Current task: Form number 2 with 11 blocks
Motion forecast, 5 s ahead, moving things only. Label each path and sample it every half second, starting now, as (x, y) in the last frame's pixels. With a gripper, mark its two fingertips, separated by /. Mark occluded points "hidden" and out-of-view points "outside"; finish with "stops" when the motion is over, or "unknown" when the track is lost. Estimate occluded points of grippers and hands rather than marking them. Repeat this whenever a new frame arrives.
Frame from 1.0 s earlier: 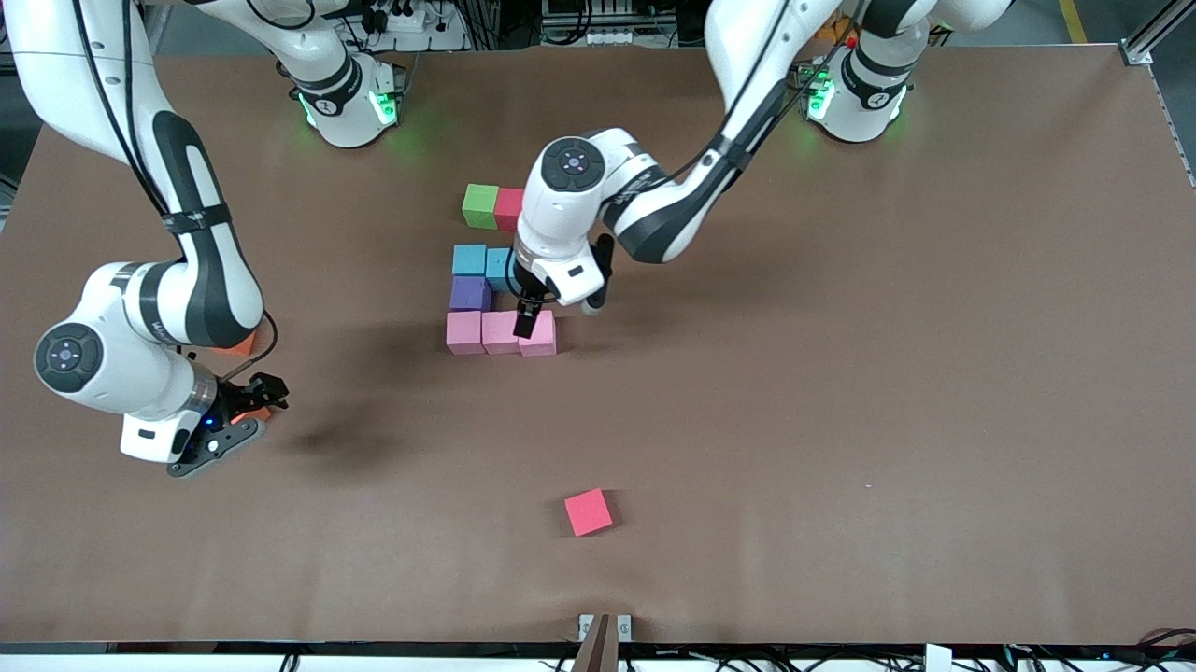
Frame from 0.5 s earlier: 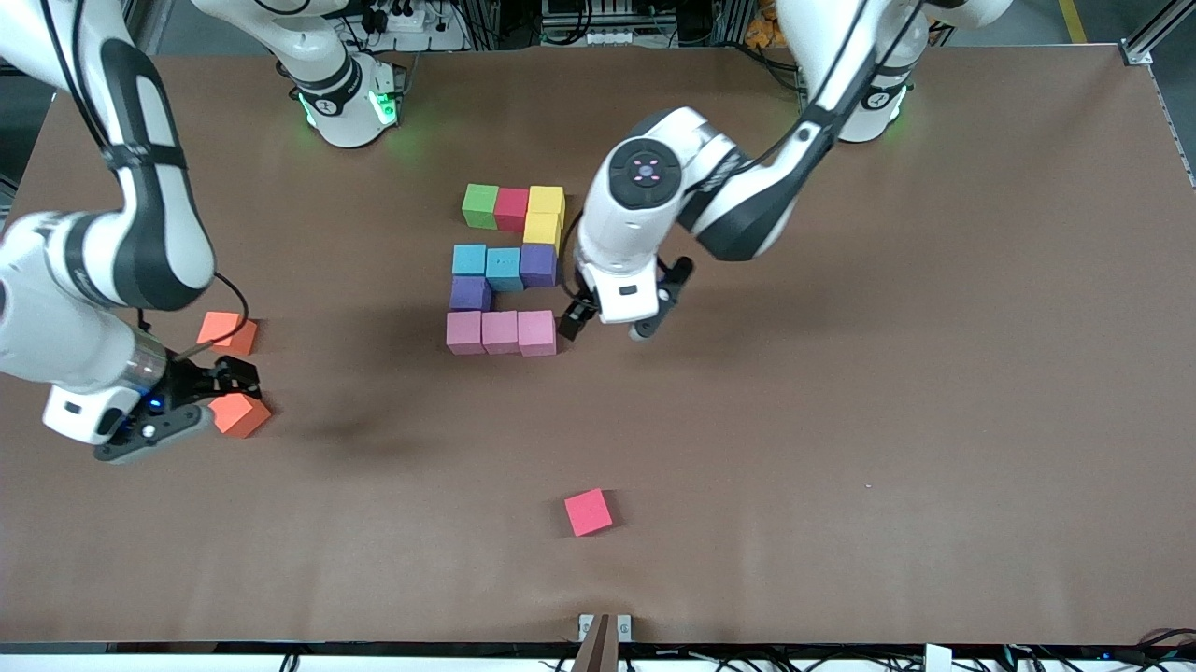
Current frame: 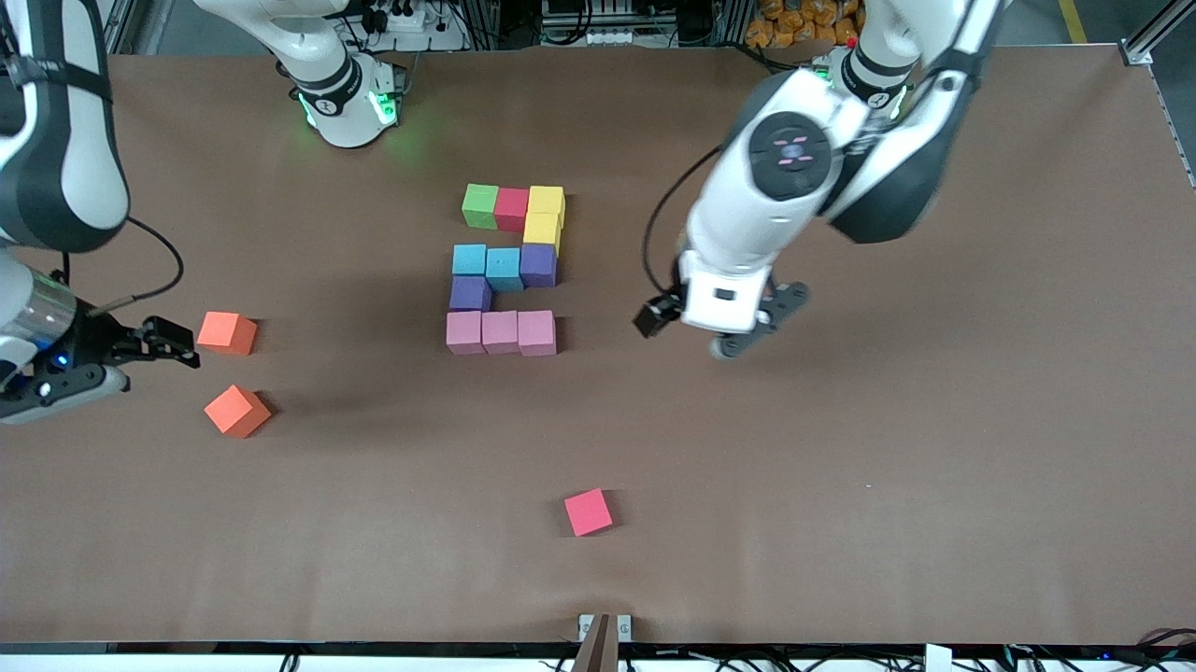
robot's left gripper: (649, 329)/(698, 293) (748, 363)/(806, 334) (925, 354)/(998, 341) (1047, 288)/(1135, 285) (1010, 271)/(1092, 270) (983, 264)/(1064, 266) (978, 255)/(1060, 258) (1003, 215)/(1085, 216) (989, 196)/(1070, 198) (1015, 198)/(1097, 197) (1024, 199)/(1106, 196)
robot's right gripper: (133, 385)/(197, 364) (117, 335)/(183, 321) (61, 277)/(132, 268) outside/(81, 236) outside/(71, 238) stops

